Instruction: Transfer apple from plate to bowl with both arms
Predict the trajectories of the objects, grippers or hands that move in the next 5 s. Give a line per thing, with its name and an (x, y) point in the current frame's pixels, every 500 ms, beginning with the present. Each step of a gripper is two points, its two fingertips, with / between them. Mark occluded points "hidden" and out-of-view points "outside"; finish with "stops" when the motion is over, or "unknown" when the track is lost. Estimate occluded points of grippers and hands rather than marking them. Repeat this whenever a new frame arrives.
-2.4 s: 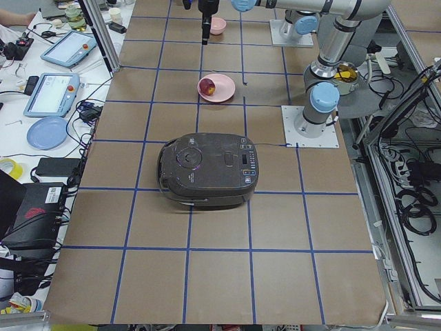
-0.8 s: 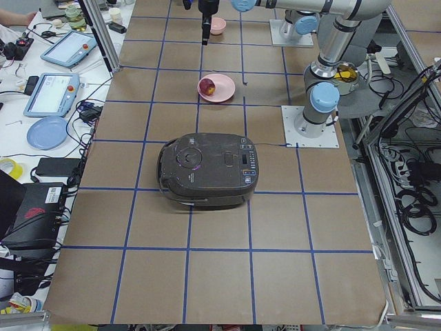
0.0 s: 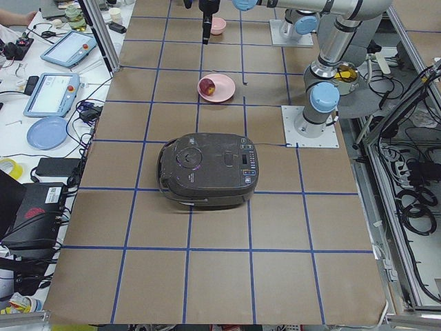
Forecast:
red apple: (207, 87) (207, 87) (207, 87) (207, 87) (207, 87) (207, 87) (207, 87) (207, 86) (206, 84) (202, 76) (198, 68)
left gripper: (205, 44)/(206, 39) (205, 44)/(206, 39) (205, 44)/(205, 39) (205, 48)/(206, 43) (207, 68)/(207, 62) (209, 89)/(207, 82) (209, 89)/(207, 83) (209, 90)/(207, 83) (208, 89)/(207, 82) (204, 81)/(203, 74) (200, 74)/(199, 67)
right gripper: outside outside outside outside outside outside outside outside (216, 25)/(216, 22) (215, 30)/(215, 27) (215, 35)/(215, 32)

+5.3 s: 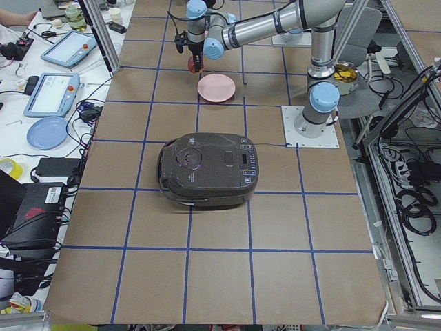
red apple: (196, 64) (196, 62) (196, 60) (199, 53) (205, 42) (207, 36) (212, 45) (213, 47) stops
left gripper: (198, 70)/(197, 63) (198, 67)/(197, 61) (198, 65)/(198, 58) (201, 58)/(201, 52) (207, 47)/(206, 40) (210, 41)/(209, 35) (213, 50)/(212, 43) (208, 54)/(207, 48) (202, 58)/(202, 52) (196, 62)/(196, 56) (203, 56)/(203, 50)

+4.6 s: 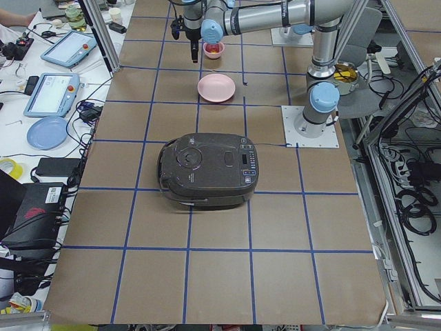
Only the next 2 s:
left gripper: (195, 63)/(195, 57) (205, 55)/(205, 49) (214, 47)/(214, 41) (216, 45)/(217, 40) (218, 44)/(221, 38)

